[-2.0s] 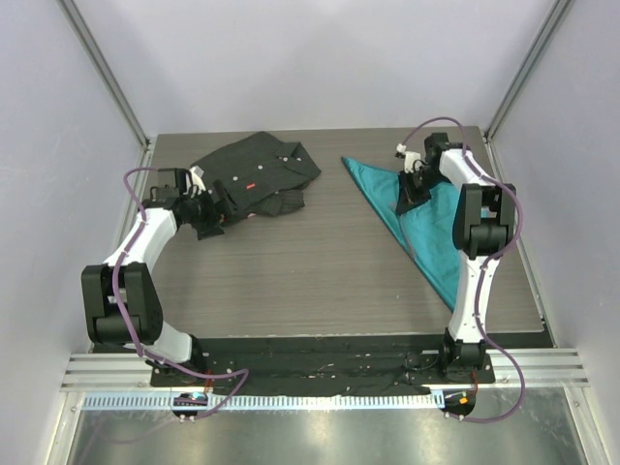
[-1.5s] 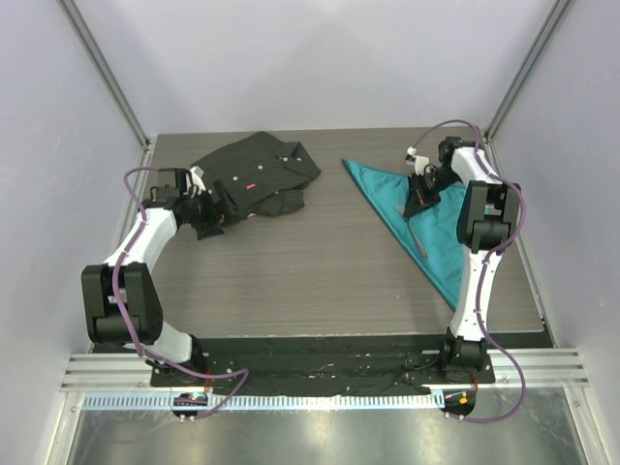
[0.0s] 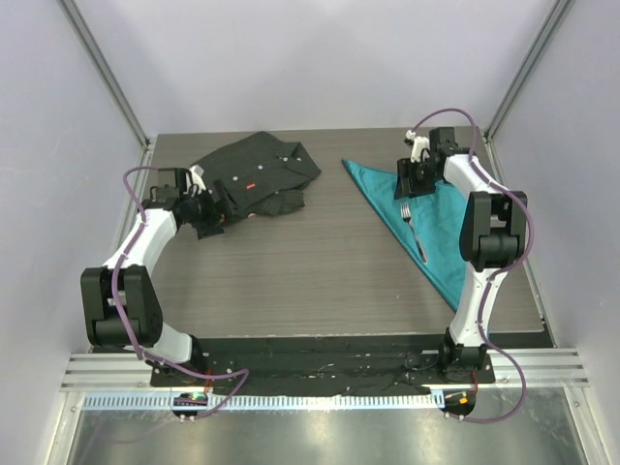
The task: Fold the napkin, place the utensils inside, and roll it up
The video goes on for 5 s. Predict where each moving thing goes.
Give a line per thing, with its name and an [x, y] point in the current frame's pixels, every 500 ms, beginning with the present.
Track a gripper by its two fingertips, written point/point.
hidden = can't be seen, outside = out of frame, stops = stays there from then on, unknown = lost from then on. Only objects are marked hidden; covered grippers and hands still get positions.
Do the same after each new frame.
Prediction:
teal cloth napkin: [438, 229] [438, 229] [438, 229] [438, 229] [438, 229] [438, 229] [438, 229] [435, 227] [428, 222] [422, 218] [419, 217]
silver fork: [414, 232] [414, 233] [417, 233] [418, 233] [417, 233] hidden hidden hidden hidden hidden [401, 223]
robot's right gripper: [396, 197]/[409, 196] [391, 202]/[404, 200] [383, 206]/[397, 204] [352, 177]/[362, 174] [351, 176]/[360, 173] [345, 175]/[352, 172] [348, 174]/[353, 172] [348, 173]/[348, 173] [336, 170]/[336, 170] [329, 162]/[330, 162] [319, 175]/[337, 165]

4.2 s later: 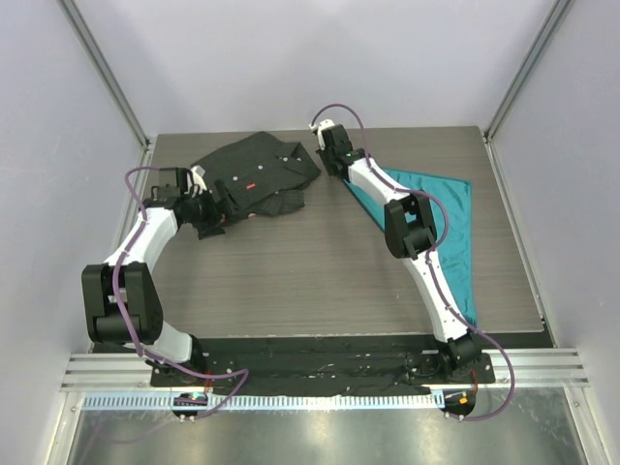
robot's left gripper: [225, 230]/[247, 216] [225, 230]/[247, 216] [224, 229]/[247, 215] [234, 231]/[258, 219] [238, 233]/[262, 222] [240, 233]/[264, 222] stops
robot's right gripper: [333, 167]/[333, 167] [319, 166]/[332, 158] [347, 181]/[370, 175] [431, 262]/[453, 275] [433, 262]/[456, 279] [449, 286]/[469, 306] [449, 305]/[466, 321] [452, 307]/[467, 321] [455, 308]/[469, 320] [461, 311]/[466, 315] [459, 289]/[460, 289]

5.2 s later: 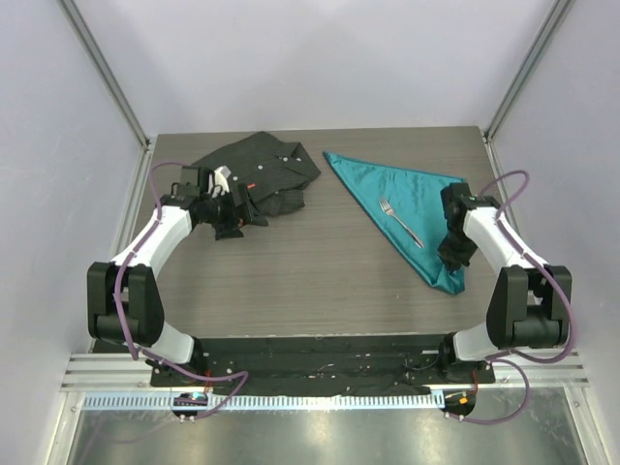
teal cloth napkin: [417, 213] [416, 210] [416, 211] [416, 211] [417, 212] [417, 213] [419, 217] [419, 221] [420, 222] stops
robot's left gripper: [244, 234]/[267, 223] [245, 233]/[268, 222] [248, 231]/[272, 222] [270, 212]/[295, 203] [279, 211]/[304, 203] [280, 216]/[304, 208] [277, 224]/[302, 218] stops
robot's right gripper: [451, 270]/[452, 271] [427, 244]/[427, 244] [444, 267]/[462, 275] [434, 249]/[454, 258] [415, 241]/[433, 248] [421, 259]/[439, 266] [426, 278]/[445, 287] [431, 258]/[442, 263] [445, 266]/[454, 271] [450, 277]/[459, 282] [451, 288]/[459, 292]

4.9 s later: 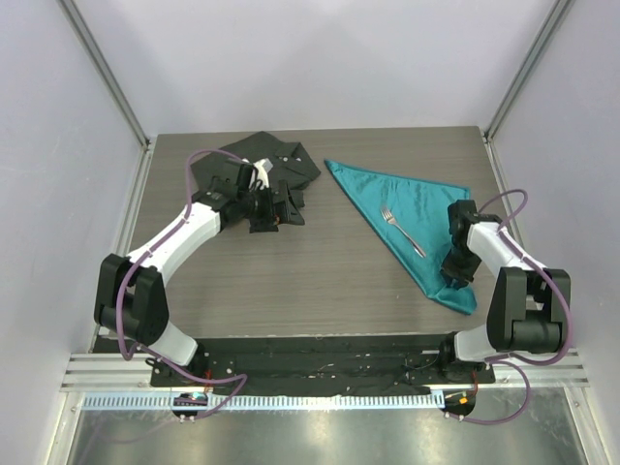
robot's left gripper: [279, 228]/[304, 221] [281, 230]/[305, 222] [281, 228]/[305, 221] [281, 228]/[305, 220] [281, 228]/[305, 220] [280, 227]/[304, 219] [280, 226]/[304, 218] [276, 222]/[301, 215] [279, 201]/[303, 191] [264, 192]/[288, 180] [257, 193]/[280, 180]
robot's right gripper: [451, 285]/[458, 288] [450, 290]/[461, 296] [445, 260]/[455, 266] [444, 288]/[458, 297] [446, 267]/[460, 276] [444, 288]/[460, 297] [439, 301]/[455, 310] [440, 263]/[456, 273] [394, 212]/[408, 215] [351, 176]/[361, 176] [332, 175]/[339, 173]

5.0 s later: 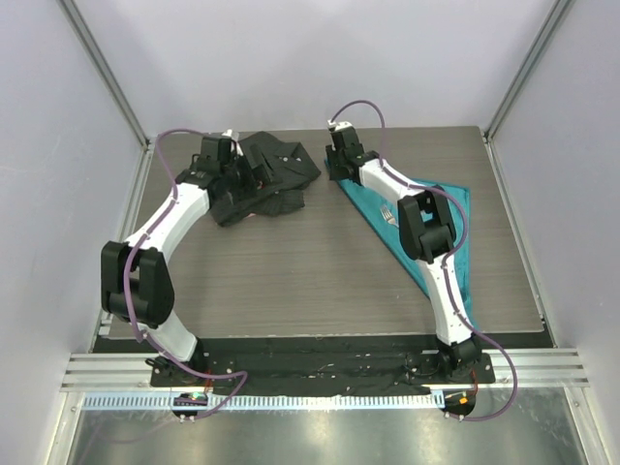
teal cloth napkin: [422, 227] [422, 227] [422, 227] [424, 230] [427, 234] [400, 240] [379, 244] [371, 246] stops
silver fork: [404, 232] [404, 232] hidden hidden [404, 241] hidden hidden hidden [370, 262] stops
robot's left gripper: [257, 193]/[280, 180] [255, 194]/[278, 181] [252, 195]/[274, 181] [253, 205]/[275, 191] [251, 225]/[272, 210] [237, 249]/[259, 233] [228, 266]/[248, 250] [229, 281]/[247, 264] [238, 275]/[253, 261] [243, 272]/[253, 263] [245, 269]/[252, 262]
robot's right gripper: [332, 174]/[340, 173] [331, 179]/[337, 178] [333, 178]/[334, 178] [330, 182]/[330, 182] [320, 208]/[320, 208] [296, 244]/[296, 244] [272, 270]/[272, 269] [261, 271]/[275, 262] [285, 244]/[300, 239] [301, 233]/[317, 229] [307, 234]/[323, 231]

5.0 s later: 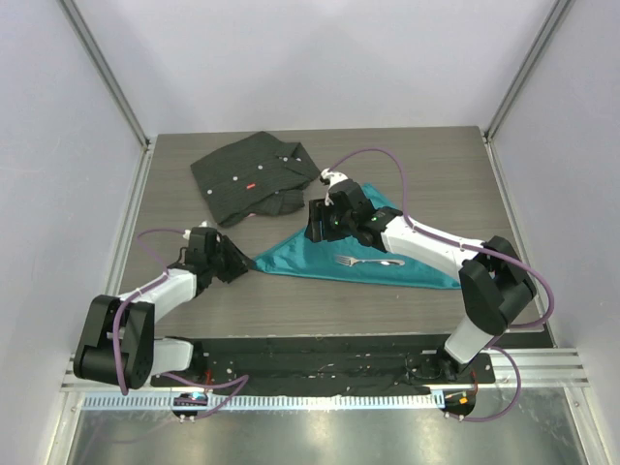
teal cloth napkin: [372, 246] [371, 246] [354, 249] [350, 249] [359, 249] stops
silver fork: [370, 262] [370, 262] [352, 263] [343, 264] stops
robot's left gripper: [245, 269]/[252, 262] [248, 266]/[249, 264] [234, 266]/[234, 266] [243, 246]/[243, 246] [339, 243]/[339, 243] [362, 269]/[362, 269] [369, 275]/[369, 275] [373, 279]/[373, 279] [365, 270]/[386, 279] [261, 207]/[290, 204] [223, 216]/[254, 209]
robot's right gripper: [307, 234]/[323, 231] [312, 229]/[329, 227] [315, 230]/[332, 227] [338, 221]/[355, 221] [361, 220]/[378, 222] [366, 221]/[384, 225] [366, 225]/[383, 228] [367, 227]/[384, 231] [377, 226]/[395, 231] [430, 239]/[450, 252] [450, 278]/[462, 295]

